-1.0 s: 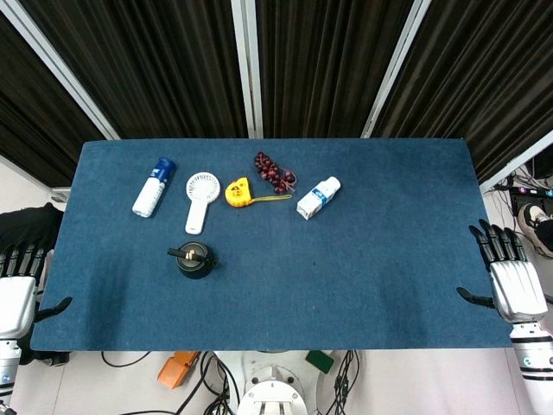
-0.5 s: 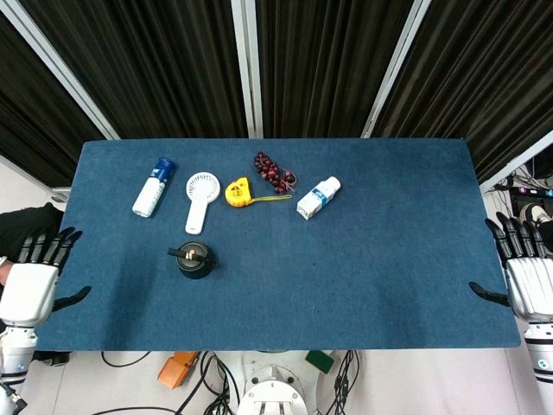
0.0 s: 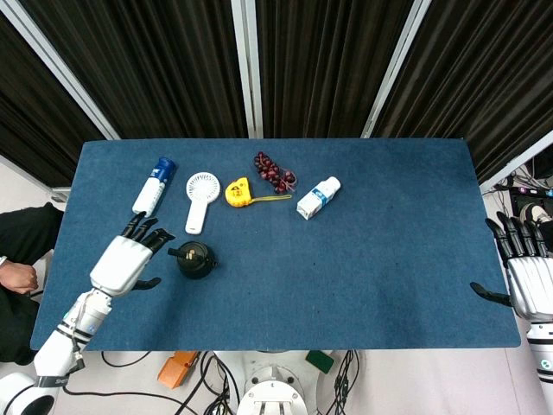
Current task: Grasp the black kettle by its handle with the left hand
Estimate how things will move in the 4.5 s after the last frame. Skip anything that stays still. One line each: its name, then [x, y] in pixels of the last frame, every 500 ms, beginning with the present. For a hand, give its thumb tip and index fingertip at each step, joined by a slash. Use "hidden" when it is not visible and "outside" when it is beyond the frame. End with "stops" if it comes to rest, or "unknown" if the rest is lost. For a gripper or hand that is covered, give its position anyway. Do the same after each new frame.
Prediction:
black kettle: [194, 260] [194, 260] [194, 260] [195, 260] [196, 260] [197, 261] [198, 263] [186, 265] [169, 256] [160, 251]
left robot hand: [160, 279]/[175, 237] [183, 280]/[197, 241] [185, 280]/[194, 245] [187, 281]/[192, 250] [193, 286]/[194, 255] [198, 293]/[197, 261] [204, 294]/[196, 261] [211, 273]/[188, 256] [199, 251]/[171, 244] [187, 250]/[162, 238]
right robot hand: [471, 284]/[486, 219] [473, 285]/[489, 221] [474, 287]/[489, 223] [475, 288]/[490, 224] [476, 288]/[492, 224] [477, 289]/[495, 225] [479, 289]/[498, 226] [484, 287]/[505, 224] [490, 283]/[515, 219] [491, 284]/[517, 220]
human hand: [35, 271]/[36, 284] [35, 271]/[36, 283] [35, 271]/[36, 283] [37, 269]/[38, 280] [43, 262]/[45, 272] [37, 265]/[41, 274] [33, 267]/[41, 276] [31, 269]/[39, 277] stops

